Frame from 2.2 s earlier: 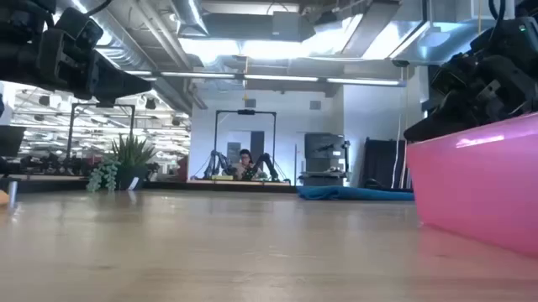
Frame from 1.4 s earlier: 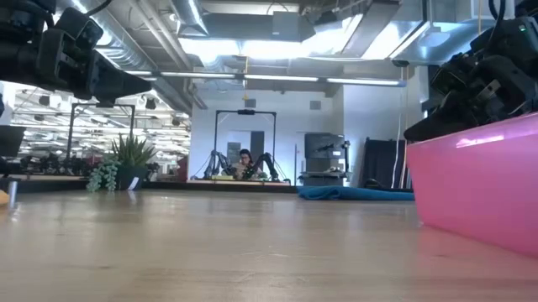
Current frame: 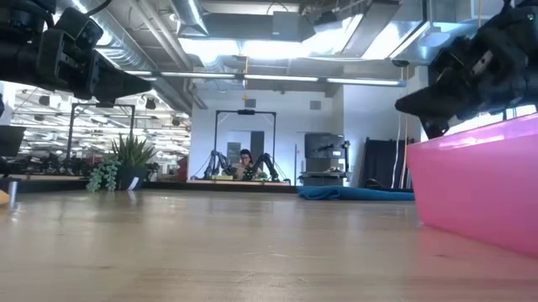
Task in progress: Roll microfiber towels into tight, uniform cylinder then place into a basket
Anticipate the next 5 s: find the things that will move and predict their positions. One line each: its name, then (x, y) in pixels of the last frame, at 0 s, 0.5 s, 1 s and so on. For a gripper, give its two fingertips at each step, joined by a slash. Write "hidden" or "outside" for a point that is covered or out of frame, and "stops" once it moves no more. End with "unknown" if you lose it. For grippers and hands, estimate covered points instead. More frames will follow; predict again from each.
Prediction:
blue microfiber towel: (360, 194) (360, 194) (360, 194) (360, 194) (360, 194) (360, 194) (360, 194) (360, 194) (360, 194) (359, 192) (350, 187)
robot's left gripper: (151, 87)/(151, 87) (151, 87)/(151, 87) (151, 86)/(151, 86) (161, 11)/(161, 11) (206, 40)/(206, 40) (217, 47)/(217, 47) (219, 45)/(219, 45) stops
robot's right gripper: (395, 102)/(394, 103) (376, 62)/(376, 63) (374, 21)/(374, 21) (390, 23)/(390, 23) (387, 69)/(387, 70) (386, 123)/(396, 128) (392, 168)/(406, 171) (398, 187)/(412, 189) (404, 195)/(409, 196) (388, 182)/(389, 182) (341, 167)/(341, 167)

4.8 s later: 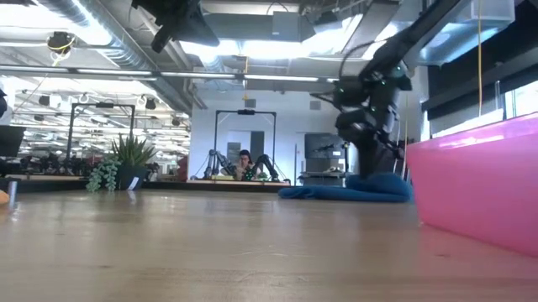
blue microfiber towel: (356, 190) (340, 184) (339, 185) (339, 195) (339, 195) (338, 191) (337, 183) (336, 175) (336, 168) stops
robot's left gripper: (220, 44)/(220, 44) (217, 49)/(217, 49) (217, 46)/(217, 46) (217, 46)/(217, 46) (217, 45)/(217, 45) (217, 45)/(217, 45) (217, 46)/(217, 46) (210, 55)/(210, 55) (228, 81)/(228, 81) (240, 112)/(240, 112) (235, 118)/(239, 113)
robot's right gripper: (358, 176)/(359, 177) (328, 163)/(328, 163) (328, 167)/(328, 170) (322, 159)/(321, 169) (297, 179)/(293, 179) (292, 203)/(289, 200) (290, 202)/(290, 201) (292, 135)/(292, 135) (314, 94)/(314, 94) (317, 94)/(317, 94) (312, 96)/(311, 96)

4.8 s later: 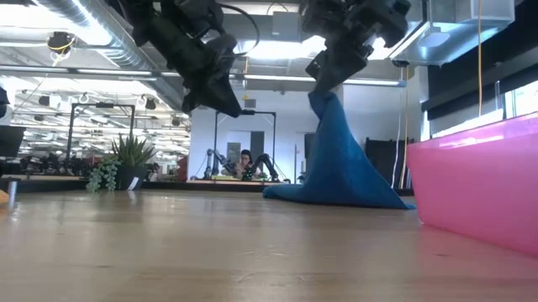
blue microfiber towel: (338, 165) (338, 166) (338, 167) (338, 167) (338, 167) (331, 170) (329, 176) stops
robot's left gripper: (239, 114)/(241, 112) (233, 121)/(237, 117) (260, 153)/(262, 150) (282, 170)/(284, 168) (268, 188)/(271, 187) (249, 199)/(251, 198) (230, 205)/(232, 203) (240, 153)/(241, 150) (266, 170)/(268, 168) (275, 186)/(276, 186) (275, 197)/(276, 197)
robot's right gripper: (315, 93)/(315, 93) (311, 99)/(311, 99) (307, 97)/(307, 97) (307, 97)/(307, 97) (307, 97)/(307, 97) (312, 103)/(312, 103) (339, 125)/(339, 125) (340, 126)/(340, 127) (339, 126)/(339, 126) stops

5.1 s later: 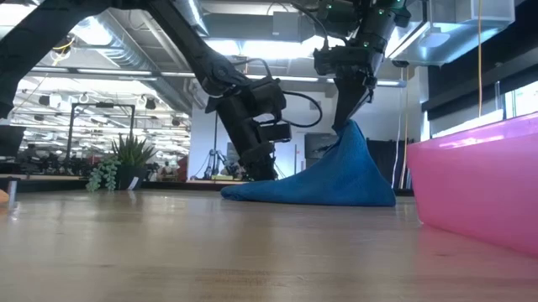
blue microfiber towel: (325, 178) (320, 172) (295, 150) (277, 122) (274, 132) (275, 150) (283, 161) (285, 169) (286, 176) (288, 183) (288, 190)
robot's left gripper: (275, 197)/(276, 197) (259, 170)/(259, 170) (237, 96)/(237, 96) (219, 62)/(219, 62) (212, 71)/(212, 71) (201, 86)/(201, 86) (189, 118)/(189, 118) (189, 129)/(189, 129) (188, 159)/(188, 159) (198, 163)/(198, 163) (208, 163)/(208, 163)
robot's right gripper: (336, 125)/(336, 125) (337, 117)/(337, 117) (331, 84)/(331, 84) (313, 45)/(313, 46) (324, 72)/(324, 72) (344, 102)/(344, 102) (367, 127)/(367, 127) (364, 133)/(364, 133) (354, 152)/(354, 152) (350, 156)/(350, 156) (342, 159)/(342, 159)

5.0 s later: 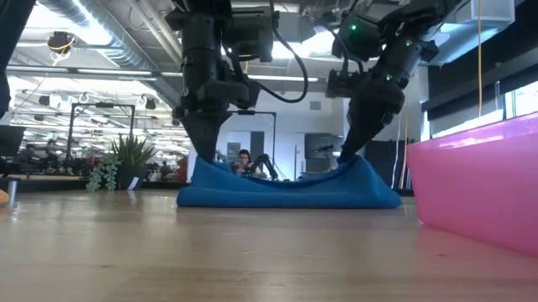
blue microfiber towel: (288, 190) (287, 191) (288, 192) (287, 197) (287, 198) (287, 198) (287, 198) (287, 198) (287, 198) (286, 199) (278, 199)
robot's left gripper: (208, 163)/(208, 163) (206, 165)/(206, 165) (203, 174)/(203, 174) (201, 173)/(208, 174) (207, 144)/(214, 143) (208, 136)/(214, 135) (208, 136)/(214, 135) (211, 137)/(215, 134) (206, 176)/(207, 176) (201, 203)/(202, 203) (193, 206)/(194, 206)
robot's right gripper: (342, 159)/(342, 159) (334, 163)/(334, 163) (333, 163)/(333, 162) (333, 163)/(333, 162) (332, 162)/(332, 160) (332, 162)/(331, 160) (331, 162)/(331, 160) (331, 161)/(330, 159) (329, 160)/(330, 160) (339, 166)/(341, 171) (359, 204)/(360, 205)

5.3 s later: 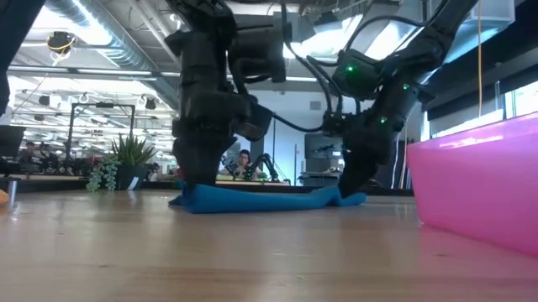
robot's left gripper: (198, 210)/(201, 209) (236, 188)/(244, 184) (217, 123)/(219, 121) (198, 94)/(201, 91) (198, 94)/(201, 91) (186, 88)/(188, 85) (173, 47)/(173, 41) stops
robot's right gripper: (337, 203)/(338, 202) (324, 177)/(325, 176) (318, 128)/(315, 127) (321, 107)/(314, 109) (314, 103)/(298, 102) (278, 113)/(263, 114) (244, 139)/(229, 142) (276, 174)/(256, 172) (266, 200)/(248, 194) (257, 215)/(253, 213) (252, 201)/(252, 201)

